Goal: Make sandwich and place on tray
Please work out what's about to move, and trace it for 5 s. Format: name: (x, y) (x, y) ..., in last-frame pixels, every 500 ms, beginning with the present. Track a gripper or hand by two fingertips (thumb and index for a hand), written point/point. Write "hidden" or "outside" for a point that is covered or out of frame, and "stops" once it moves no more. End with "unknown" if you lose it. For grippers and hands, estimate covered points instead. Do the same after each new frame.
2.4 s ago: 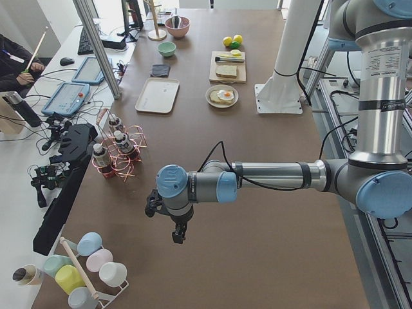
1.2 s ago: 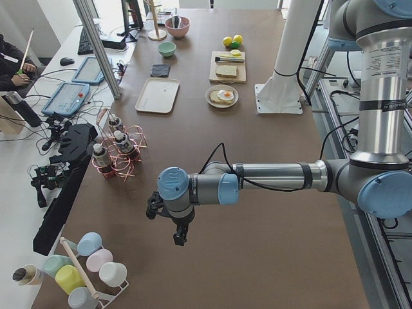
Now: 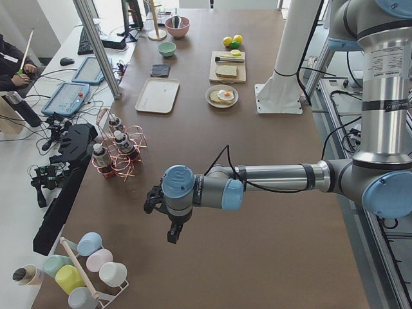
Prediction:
hand on the left: (24, 75)/(29, 79) (24, 75)/(29, 79) (24, 75)/(29, 79) (24, 75)/(29, 79) (24, 75)/(29, 79) (24, 75)/(29, 79) (24, 75)/(29, 79) (24, 75)/(30, 79) (22, 74)/(27, 77) (18, 70)/(22, 74) (12, 63)/(15, 67)
hand on the right: (24, 66)/(28, 71) (24, 66)/(28, 71) (24, 66)/(28, 71) (24, 66)/(28, 71) (24, 66)/(28, 71) (24, 66)/(28, 71) (25, 66)/(28, 71) (26, 66)/(29, 71) (25, 64)/(28, 69) (22, 60)/(23, 66) (16, 55)/(16, 60)
robot's left gripper: (176, 238)/(185, 215) (171, 232)/(182, 210) (164, 218)/(174, 196) (167, 205)/(177, 184) (169, 198)/(178, 177) (175, 187)/(182, 167) (177, 183)/(183, 163) stops
robot's right gripper: (213, 11)/(212, 6) (211, 9)/(210, 4) (210, 7)/(209, 4) (208, 14)/(207, 11) (208, 38)/(208, 34) (214, 59)/(215, 55) (220, 68)/(221, 64) (224, 70)/(224, 66) stops

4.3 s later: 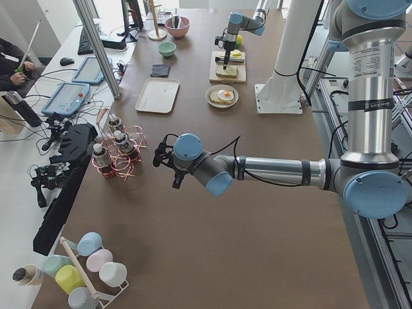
plain bread slice: (226, 71) (223, 69) (221, 67) (218, 66) (222, 79) (225, 90) (224, 92) stops
stick with green handle: (29, 47) (27, 47) (24, 47) (22, 48) (23, 49) (23, 50) (22, 51) stops
hand on the left: (21, 73)/(25, 77) (14, 66)/(18, 70) (8, 58)/(11, 63) (2, 51)/(4, 56) (4, 48)/(7, 52) (6, 45)/(9, 49) (6, 43)/(8, 47) (5, 41)/(7, 45) (4, 39)/(6, 43) (3, 37)/(5, 41) (2, 36)/(4, 40)
hand on the right: (24, 62)/(26, 68) (18, 57)/(19, 62) (13, 52)/(12, 57) (7, 48)/(5, 53) (16, 61)/(16, 66) (24, 72)/(26, 77) (26, 76)/(29, 81) (27, 79)/(31, 83) stops
robot's right gripper: (224, 71)/(225, 68) (225, 71)/(225, 70) (223, 64)/(223, 64) (218, 60)/(218, 60) (219, 74)/(220, 74) (224, 84)/(224, 84) (224, 87)/(224, 87) (223, 88)/(223, 88) stops

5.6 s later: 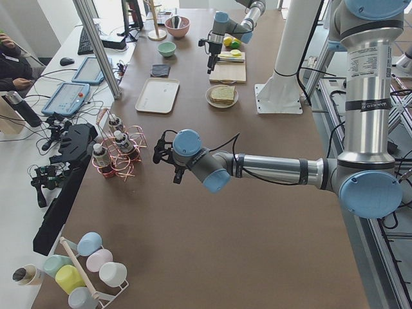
hand on the left: (3, 35)/(4, 40) (3, 36)/(4, 40) (8, 25)/(6, 27) outside outside outside outside outside outside outside (1, 13)/(1, 10)
robot's left gripper: (178, 178)/(183, 159) (181, 159)/(185, 141) (188, 139)/(191, 122) (194, 122)/(197, 107) (206, 112)/(208, 98) (212, 108)/(214, 95) (215, 113)/(218, 100) (217, 113)/(219, 102) (218, 111)/(220, 105) (221, 111)/(223, 105) (222, 110)/(223, 107)
robot's right gripper: (210, 77)/(213, 74) (199, 61)/(202, 56) (200, 42)/(201, 37) (206, 24)/(205, 19) (212, 13)/(211, 8) (210, 10)/(210, 5) stops

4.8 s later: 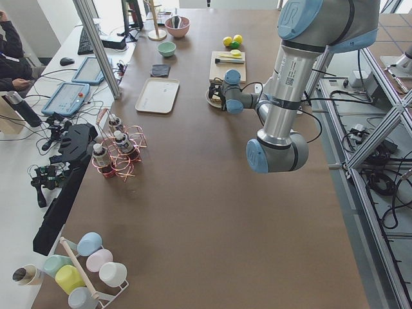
plain bread slice: (223, 93) (220, 93) (218, 92) (206, 90) (186, 87) (171, 86) (157, 85) stops
round cream plate: (221, 97) (220, 96) (218, 95) (205, 93) (186, 90) (170, 88) (156, 88) stops
bread slice with fried egg: (221, 97) (219, 96) (217, 95) (205, 93) (185, 90) (170, 89) (156, 88) stops
robot's left gripper: (222, 110)/(223, 107) (223, 109)/(223, 109) (220, 108)/(220, 108) (200, 105)/(200, 105) (175, 99)/(175, 98) (160, 95)/(160, 95) (154, 99)/(154, 98) (156, 100)/(156, 100) (155, 102)/(156, 99) (151, 108)/(152, 97) (169, 113)/(171, 100)

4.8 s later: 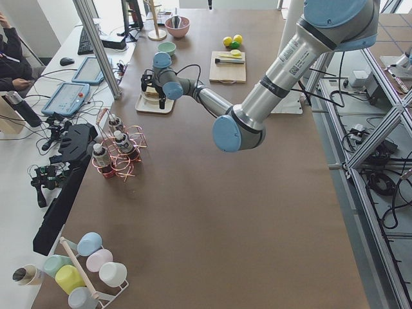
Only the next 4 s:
hand on the left: (2, 17)/(1, 15) (3, 19)/(1, 17) (3, 20)/(1, 18) (3, 20)/(1, 18) (5, 21)/(2, 20) (6, 21)/(3, 21) (8, 21)/(4, 22) (8, 22)/(4, 24) (8, 24)/(3, 25)
robot's left gripper: (162, 110)/(163, 96) (181, 139)/(185, 124) (173, 199)/(184, 181) (186, 244)/(195, 221) (192, 253)/(199, 229) stops

